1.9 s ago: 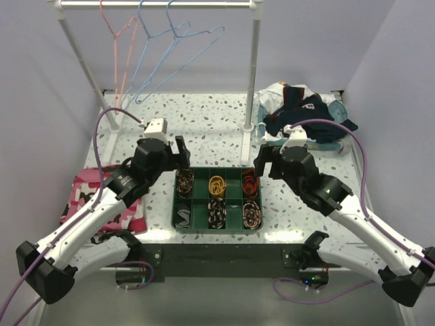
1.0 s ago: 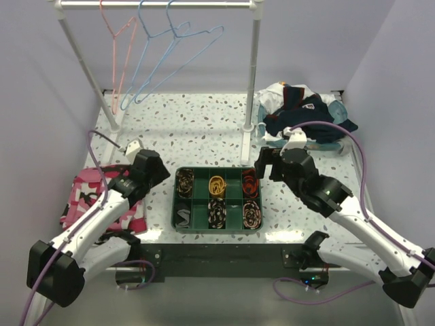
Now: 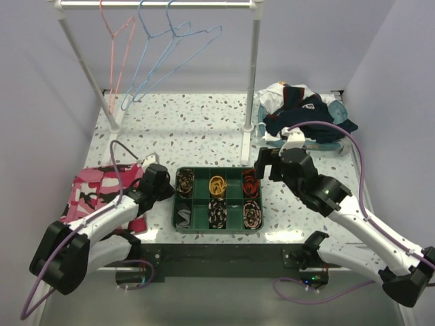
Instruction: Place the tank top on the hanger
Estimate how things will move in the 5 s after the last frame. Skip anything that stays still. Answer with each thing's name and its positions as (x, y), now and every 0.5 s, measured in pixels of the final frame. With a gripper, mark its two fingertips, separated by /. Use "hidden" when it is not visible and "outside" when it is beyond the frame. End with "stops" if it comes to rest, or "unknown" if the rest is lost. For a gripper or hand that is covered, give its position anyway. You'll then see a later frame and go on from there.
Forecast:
green compartment tray: (217, 200) (237, 202) (263, 204) (283, 204) (306, 207) (320, 208) stops
navy tank top with red trim: (306, 119) (306, 119) (306, 119) (306, 119) (306, 119) (306, 119) (306, 119) (306, 119) (306, 119) (305, 117) (311, 95)
robot's left gripper: (172, 189)/(172, 189) (190, 193)/(190, 193) (217, 196)/(217, 196) (236, 200)/(236, 200) (258, 207)/(258, 207) (274, 207)/(274, 207) (264, 197)/(267, 198) (206, 158)/(227, 158) (175, 152)/(198, 151) (169, 149)/(193, 148) (170, 143)/(194, 143)
robot's right gripper: (255, 164)/(281, 161) (261, 165)/(287, 163) (267, 170)/(293, 172) (273, 159)/(299, 164) (278, 143)/(303, 150) (277, 140)/(302, 148) (279, 141)/(304, 149) (278, 124)/(298, 130) (286, 123)/(297, 128) (306, 99)/(306, 99) (327, 46)/(327, 46)

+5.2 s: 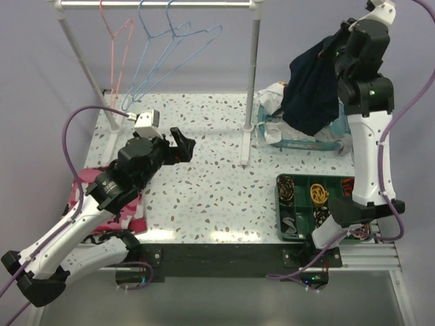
navy tank top with red trim: (313, 87) (302, 95) (265, 130) (230, 164) (201, 193) (201, 193) (201, 193) (203, 185) (213, 141) (212, 172) (209, 180)
robot's left gripper: (169, 141)/(193, 141) (168, 136)/(192, 136) (136, 132)/(162, 125) (164, 137)/(188, 136) (203, 154)/(220, 156) (210, 152)/(222, 154) (207, 163)/(217, 165) (206, 155)/(206, 155) (173, 81)/(173, 81) (176, 160)/(176, 160) (165, 174)/(177, 172)
robot's right gripper: (329, 40)/(329, 40) outside (173, 125)/(176, 125) (213, 174)/(233, 169) (241, 177)/(256, 178) (236, 172)/(247, 174) (236, 171)/(243, 173) (239, 161)/(239, 161) (239, 89)/(239, 89) (236, 188)/(245, 187) (231, 172)/(246, 171)

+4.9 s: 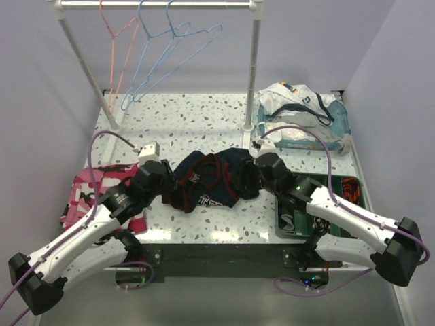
blue wire hanger: (177, 54) (177, 54) (177, 54) (177, 54) (177, 54) (177, 54) (178, 52) (181, 49) (179, 49) (176, 106) (166, 147)
robot's left gripper: (166, 179)/(175, 178) (159, 92)/(180, 93) (155, 28)/(177, 34) (156, 40)/(174, 47) (161, 44)/(174, 49) (169, 51)/(177, 55) (174, 50)/(174, 50) (179, 44)/(179, 44) (174, 44)/(175, 45) (175, 101)/(176, 101) (163, 148)/(163, 149)
robot's right gripper: (233, 179)/(247, 177) (227, 161)/(241, 158) (225, 165)/(238, 162) (224, 168)/(237, 164) (224, 170)/(237, 166) (224, 171)/(237, 167) (224, 171)/(237, 167) (225, 170)/(238, 166) (225, 170)/(239, 166) (227, 173)/(240, 168) (212, 166)/(222, 163)

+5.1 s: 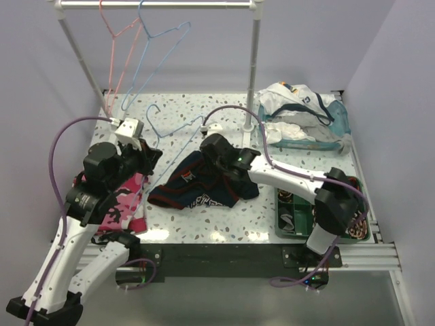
blue wire hanger: (164, 152) (154, 166) (154, 173) (156, 174) (159, 176) (164, 180) (172, 174) (189, 168) (210, 162) (216, 159) (218, 159)
robot's left gripper: (161, 151)/(161, 151) (152, 165)/(152, 165) (153, 170)/(154, 170) (157, 171)/(157, 171) (160, 173)/(160, 173) (165, 179)/(166, 179) (174, 172)/(174, 172) (190, 168)/(190, 168) (212, 162)/(212, 162) (216, 159)/(216, 159) (218, 160)/(218, 160)
robot's right gripper: (210, 164)/(219, 161) (212, 163)/(220, 160) (215, 159)/(221, 157) (214, 156)/(218, 154) (218, 157)/(220, 157) (220, 154)/(220, 154) (216, 146)/(216, 146) (222, 144)/(222, 144) (226, 148)/(227, 148) (224, 145)/(235, 141) (210, 144)/(217, 141)

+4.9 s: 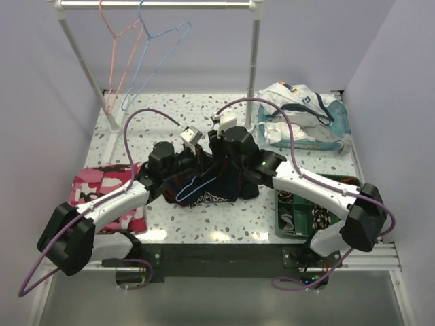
navy tank top with red trim: (212, 178) (212, 178) (211, 178) (211, 178) (211, 178) (211, 178) (211, 178) (211, 177) (211, 172) (210, 165) (208, 156)
blue wire hanger: (218, 160) (217, 157) (221, 157) (223, 158) (224, 158) (224, 159) (224, 158) (228, 150) (223, 141) (211, 131) (207, 119)
robot's left gripper: (218, 160)/(218, 160) (219, 157)/(219, 158) (199, 153)/(209, 157) (166, 172)/(174, 168) (173, 171)/(180, 167) (172, 175)/(178, 172) (174, 177)/(174, 177) (171, 174)/(171, 174) (176, 155)/(176, 155) (180, 129)/(180, 129) (176, 115)/(179, 115)
robot's right gripper: (210, 144)/(217, 141) (216, 139)/(217, 138) (219, 140)/(220, 140) (219, 140)/(220, 140) (220, 141)/(221, 141) (221, 143)/(222, 142) (222, 142)/(223, 142) (225, 131)/(225, 130) (221, 121)/(221, 121) (208, 111)/(209, 110) (205, 95)/(206, 94)

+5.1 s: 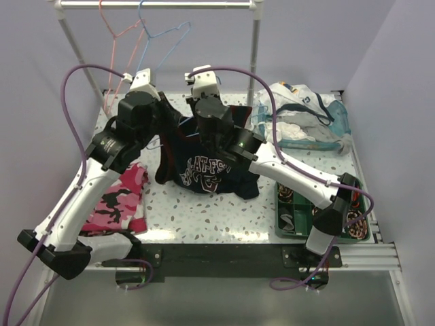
navy tank top with red trim: (208, 154) (207, 151) (205, 145) (205, 146) (207, 151) (207, 151) (206, 151) (204, 141) (193, 94) (185, 105) (185, 118)
blue wire hanger: (207, 117) (205, 107) (202, 95) (203, 91) (200, 100) (195, 101) (189, 99) (182, 83) (161, 22) (167, 43) (175, 63)
robot's left gripper: (175, 115)/(180, 114) (157, 82)/(170, 83) (156, 99)/(171, 104) (148, 100)/(163, 108) (160, 130)/(172, 137) (171, 138)/(171, 138) (168, 139)/(168, 139) (165, 127)/(165, 127) (146, 72)/(146, 73) (150, 91)/(151, 91) (154, 112)/(155, 112)
robot's right gripper: (205, 93)/(206, 93) (202, 82)/(203, 81) (199, 64)/(200, 63) (200, 70)/(201, 69) (197, 72)/(198, 72) (196, 73)/(197, 73) (187, 77)/(200, 71) (204, 89)/(235, 75) (233, 72)/(267, 62) (226, 83)/(259, 72) (234, 91)/(267, 83)

